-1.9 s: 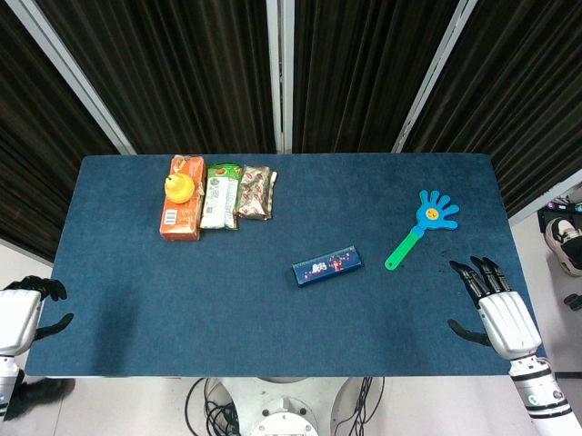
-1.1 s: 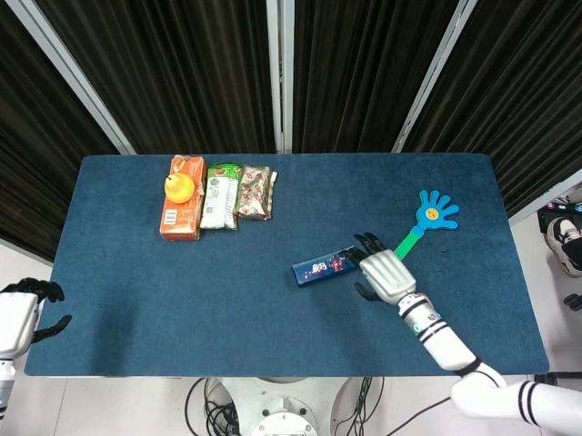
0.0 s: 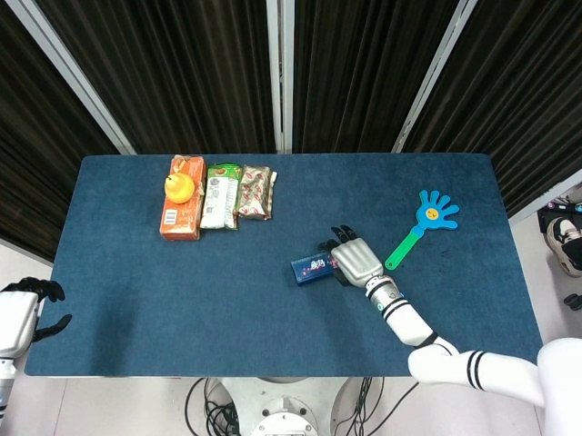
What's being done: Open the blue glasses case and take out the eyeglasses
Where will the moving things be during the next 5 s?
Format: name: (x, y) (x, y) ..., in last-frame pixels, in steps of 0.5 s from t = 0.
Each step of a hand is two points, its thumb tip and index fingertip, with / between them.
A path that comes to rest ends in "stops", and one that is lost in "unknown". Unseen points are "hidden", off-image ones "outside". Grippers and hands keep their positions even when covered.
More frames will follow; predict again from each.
blue glasses case: (326, 264) (324, 263) (322, 260) (317, 254) (318, 256) (328, 283) (328, 292) (350, 304) (360, 312) (348, 303) (333, 288)
thin-framed eyeglasses: hidden hidden (325, 266) (325, 266) (324, 268) (320, 294) hidden (337, 303) (345, 300) (335, 290) (324, 275)
right robot hand: (334, 272)/(319, 246) (330, 263)/(316, 243) (324, 250)/(311, 231) (324, 243)/(308, 211) (344, 272)/(323, 247) (331, 310)/(304, 288) (291, 319)/(261, 298) (325, 294)/(299, 269) (343, 301)/(318, 264) (331, 287)/(309, 255) (321, 272)/(306, 242)

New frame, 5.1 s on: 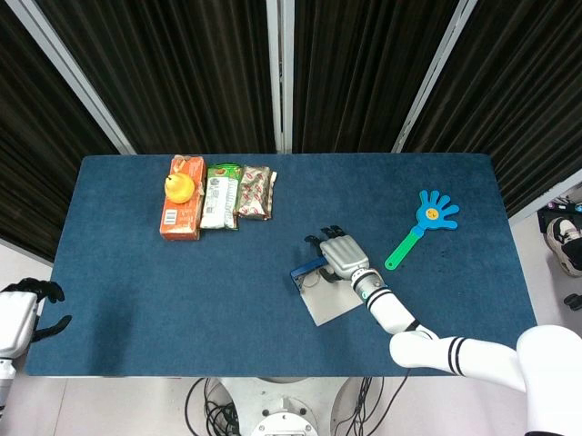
blue glasses case: (331, 286) (333, 291) (333, 289) (333, 286) (328, 270) (326, 260) (326, 255) stops
thin-framed eyeglasses: (323, 273) (325, 276) (325, 275) (325, 272) (322, 258) (327, 259) (336, 282) (336, 282) (336, 283) (332, 287) (308, 303)
right robot hand: (320, 270)/(306, 240) (325, 272)/(312, 250) (326, 269)/(317, 256) (325, 265)/(318, 254) (322, 251)/(315, 239) (323, 245)/(316, 230) (322, 243)/(314, 225) (323, 264)/(310, 233) (334, 283)/(328, 275) (334, 284)/(329, 279) (311, 300)/(302, 293)

